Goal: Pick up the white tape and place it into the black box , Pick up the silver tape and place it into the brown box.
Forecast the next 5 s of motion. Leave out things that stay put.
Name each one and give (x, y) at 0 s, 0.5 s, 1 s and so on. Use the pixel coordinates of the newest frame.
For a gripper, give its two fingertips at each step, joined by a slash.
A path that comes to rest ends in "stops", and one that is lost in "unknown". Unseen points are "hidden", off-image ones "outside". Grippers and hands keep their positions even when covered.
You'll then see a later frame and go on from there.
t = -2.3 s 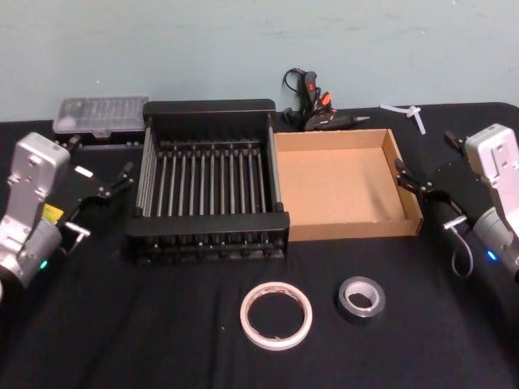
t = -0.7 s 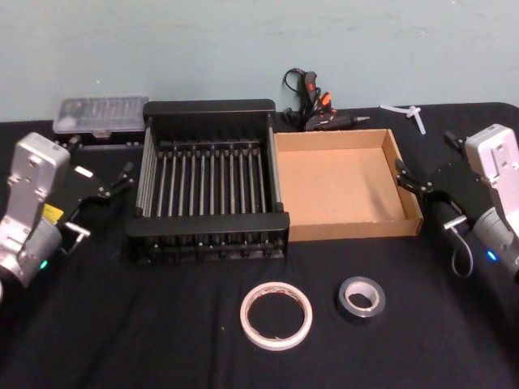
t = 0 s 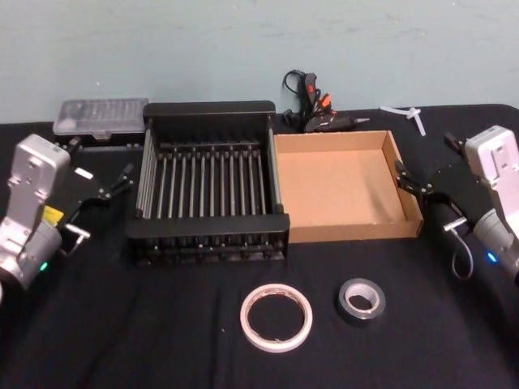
robot's right gripper: (399, 156)/(445, 133) (400, 155)/(447, 132) (399, 165)/(446, 143) (389, 187)/(434, 165) (374, 224)/(418, 203) (366, 257)/(409, 237) (360, 280)/(401, 258) (358, 285)/(399, 263) (356, 285)/(396, 263) (358, 284)/(395, 264) (367, 279)/(386, 268)

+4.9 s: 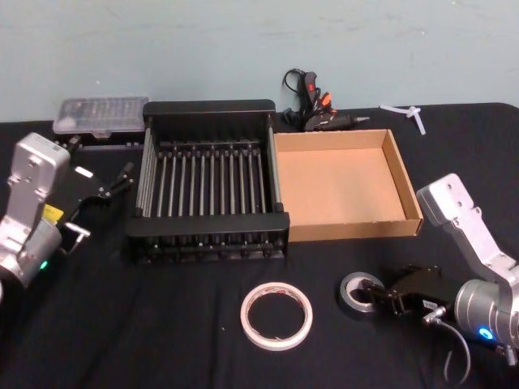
silver tape roll: (362, 296) (367, 293) (371, 255) (375, 217) (379, 179) (363, 170) (346, 162) (337, 164) (338, 172) (339, 175) (339, 176)
robot's right gripper: (365, 279)/(387, 267) (374, 276)/(382, 272) (374, 259)/(382, 255) (386, 204)/(394, 200) (389, 157)/(398, 154) (374, 137)/(382, 133) (352, 138)/(359, 134) (344, 147)/(351, 144) (342, 147)/(353, 142) (332, 150)/(362, 137) (328, 153)/(367, 135)

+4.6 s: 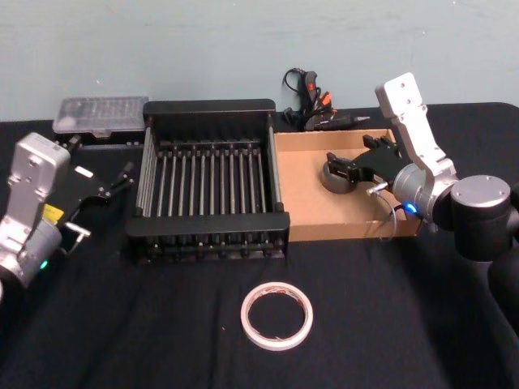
robot's right gripper: (331, 151)/(364, 137) (328, 153)/(367, 135) (331, 149)/(372, 131) (339, 162)/(380, 142) (332, 207)/(373, 184) (313, 255)/(351, 228) (296, 284)/(334, 253) (282, 295)/(318, 262) (276, 306)/(312, 273) (274, 312)/(309, 279) (273, 314)/(308, 282)

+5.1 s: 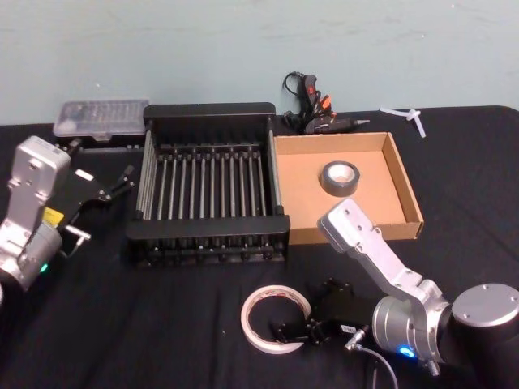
white tape roll: (277, 319) (277, 319) (277, 319) (277, 316) (276, 317) (276, 318) (274, 319) (277, 324) (278, 315) (278, 301) (278, 284)
robot's right gripper: (273, 315)/(308, 282) (274, 313)/(310, 281) (274, 308)/(310, 276) (273, 310)/(308, 277) (273, 311)/(309, 278) (277, 307)/(304, 282) (287, 299)/(297, 290) (291, 297)/(295, 293) (290, 288)/(294, 284) (290, 268)/(295, 264) (292, 256)/(296, 252)

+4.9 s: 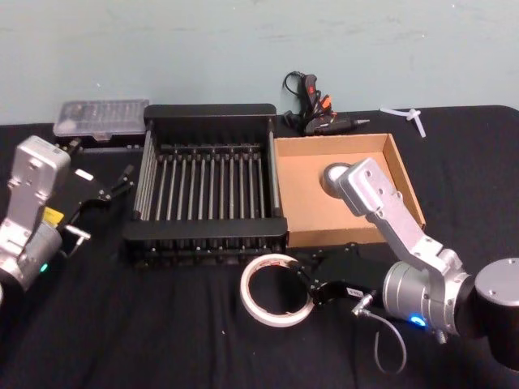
white tape roll: (278, 290) (280, 260) (282, 231) (274, 190) (256, 155) (231, 141) (217, 152) (225, 158) (232, 163) stops
robot's right gripper: (292, 257)/(296, 253) (294, 256)/(298, 252) (300, 202)/(305, 198) (291, 154)/(295, 150) (271, 122)/(275, 118) (245, 116)/(250, 112) (230, 127)/(234, 123) (229, 126)/(236, 120) (220, 133)/(242, 112) (215, 135)/(250, 102) (259, 114)/(299, 82)

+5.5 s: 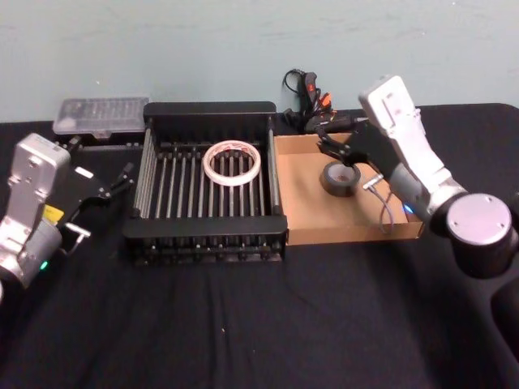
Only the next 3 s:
robot's right gripper: (322, 126)/(366, 98) (340, 151)/(383, 125) stops

